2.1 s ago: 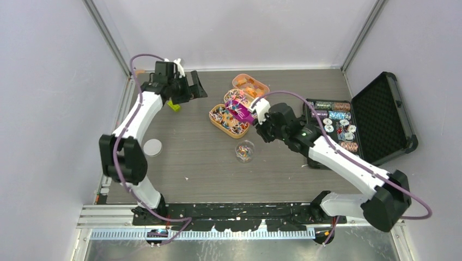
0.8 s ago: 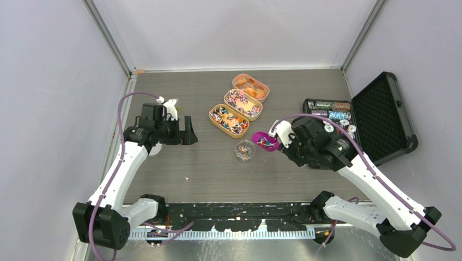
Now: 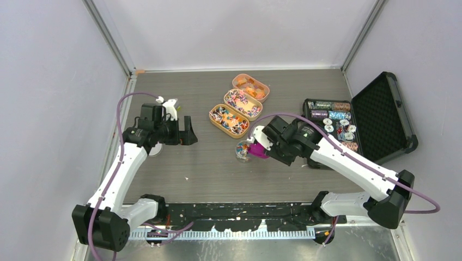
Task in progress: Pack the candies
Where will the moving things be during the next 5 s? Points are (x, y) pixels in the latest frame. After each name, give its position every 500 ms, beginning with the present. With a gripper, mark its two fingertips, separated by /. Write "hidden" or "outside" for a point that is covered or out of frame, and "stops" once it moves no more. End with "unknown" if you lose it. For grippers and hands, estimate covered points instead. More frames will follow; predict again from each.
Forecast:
magenta scoop: (262, 151) (260, 147) (253, 128) (247, 123) (242, 125) (239, 124) (237, 124) (237, 123) (236, 118) (237, 113) (254, 128)
robot's left gripper: (178, 138)/(197, 139) (177, 138)/(196, 139) (178, 138)/(196, 136) (196, 105)/(203, 102) (205, 107)/(208, 106) (210, 110)/(212, 109) (211, 110)/(213, 109) (211, 110)/(213, 109) (203, 103)/(207, 100) (189, 103)/(205, 96) (184, 132)/(200, 128)
robot's right gripper: (284, 159)/(286, 153) (285, 157)/(287, 152) (273, 137)/(277, 132) (259, 130)/(262, 125) (253, 128)/(256, 123) (249, 128)/(252, 123) (250, 132)/(252, 127) (253, 134)/(256, 130) (253, 135)/(257, 131) (258, 133)/(262, 128) (279, 143)/(283, 138)

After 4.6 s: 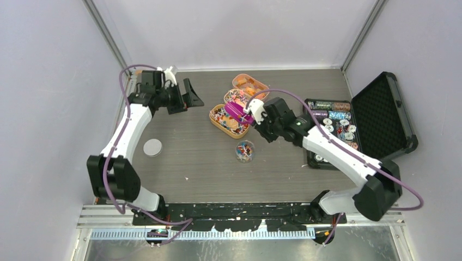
magenta scoop: (240, 114) (259, 132) (262, 151) hidden hidden hidden hidden (238, 124) (235, 125) stops
robot's left gripper: (188, 109)/(203, 104) (182, 137)/(199, 135) (179, 143)/(198, 144) (177, 144)/(197, 144) (174, 143)/(194, 144) (175, 144)/(195, 143) (193, 120)/(202, 116) (203, 108)/(204, 107) (209, 112)/(210, 112) stops
robot's right gripper: (263, 134)/(267, 130) (285, 148)/(288, 143) (292, 159)/(294, 153) (291, 156)/(293, 150) (292, 155)/(294, 148) (284, 150)/(286, 144) (264, 133)/(267, 127) (253, 129)/(256, 124) (251, 130)/(253, 125) (252, 133)/(254, 128) (250, 134)/(253, 129)

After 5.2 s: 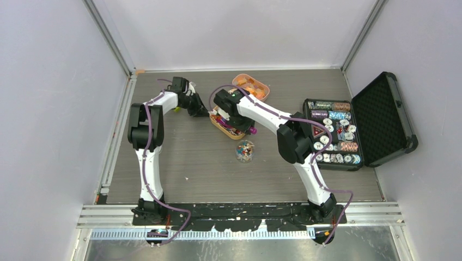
magenta scoop: (232, 125) (232, 125) (235, 123) (235, 113) (248, 120) (257, 142) hidden hidden hidden hidden (228, 141)
robot's left gripper: (210, 115)/(211, 114) (210, 115)/(211, 114) (209, 116)/(211, 114) (196, 106)/(211, 98) (188, 118)/(205, 113) (180, 137)/(198, 136) (179, 137)/(197, 136) (178, 137)/(196, 137) (177, 138)/(196, 137) (188, 136)/(203, 134) (207, 136)/(214, 133)
robot's right gripper: (250, 133)/(252, 128) (251, 133)/(254, 129) (254, 135)/(257, 131) (258, 131)/(261, 126) (276, 142)/(280, 137) (291, 155)/(293, 149) (296, 156)/(297, 150) (294, 152)/(294, 145) (295, 148)/(294, 141) (280, 150)/(281, 143) (262, 153)/(263, 146)

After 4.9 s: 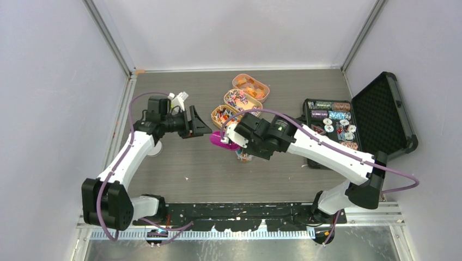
magenta scoop: (227, 141) (231, 140) (240, 129) (240, 126) (237, 124) (234, 125) (235, 125) (236, 124) (236, 123) (235, 114) (254, 121)
robot's left gripper: (204, 134)/(212, 131) (209, 139)/(217, 136) (186, 127)/(205, 126) (178, 133)/(198, 133) (175, 133)/(196, 134) (175, 134)/(195, 134) (174, 134)/(195, 135) (174, 134)/(194, 135) (174, 134)/(194, 135) (172, 136)/(193, 137) (170, 142)/(191, 144)
robot's right gripper: (263, 153)/(264, 146) (255, 147)/(258, 141) (259, 134)/(262, 129) (251, 129)/(254, 124) (249, 128)/(251, 123) (249, 132)/(252, 127) (250, 134)/(253, 129) (251, 136)/(254, 132) (253, 138)/(257, 134) (255, 134)/(259, 130) (280, 140)/(283, 135)

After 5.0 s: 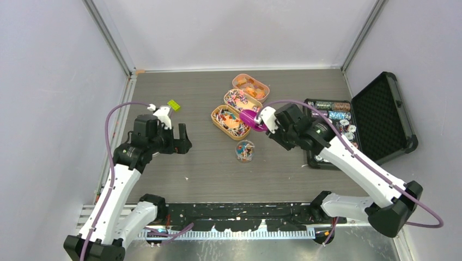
magenta scoop: (255, 121) (258, 132) (261, 142) (270, 134) (277, 121) stops
robot's left gripper: (170, 143)/(191, 144) (170, 143)/(190, 144) (169, 143)/(190, 144) (169, 143)/(190, 144) (169, 143)/(190, 144) (166, 142)/(187, 143) (152, 144)/(176, 141) (152, 141)/(173, 137) (149, 143)/(171, 138) (147, 140)/(168, 135) (147, 146)/(167, 142)
robot's right gripper: (281, 141)/(285, 136) (293, 155)/(294, 148) (292, 152)/(292, 145) (296, 142)/(299, 137) (286, 139)/(291, 136) (279, 136)/(285, 134) (274, 131)/(290, 128) (261, 133)/(268, 132) (247, 150)/(251, 149) (244, 144)/(257, 140) (250, 140)/(264, 136)

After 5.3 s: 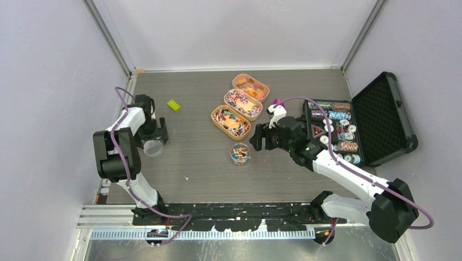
round translucent lid: (152, 147) (152, 147) (151, 147) (151, 147) (152, 147) (158, 139) (183, 132) (216, 140) (236, 148) (239, 150) (239, 151)
robot's left gripper: (144, 148)/(164, 143) (144, 150)/(164, 145) (142, 148)/(162, 143) (140, 150)/(160, 144) (143, 150)/(160, 145) (149, 144)/(166, 139) (173, 126)/(191, 126) (214, 138)/(232, 144) (228, 141)/(245, 150) (232, 143)/(248, 152) (231, 145)/(248, 154)
robot's right gripper: (251, 140)/(265, 136) (252, 139)/(267, 134) (252, 139)/(267, 134) (252, 139)/(267, 135) (252, 139)/(267, 135) (255, 136)/(271, 134) (262, 133)/(279, 134) (276, 126)/(294, 130) stops

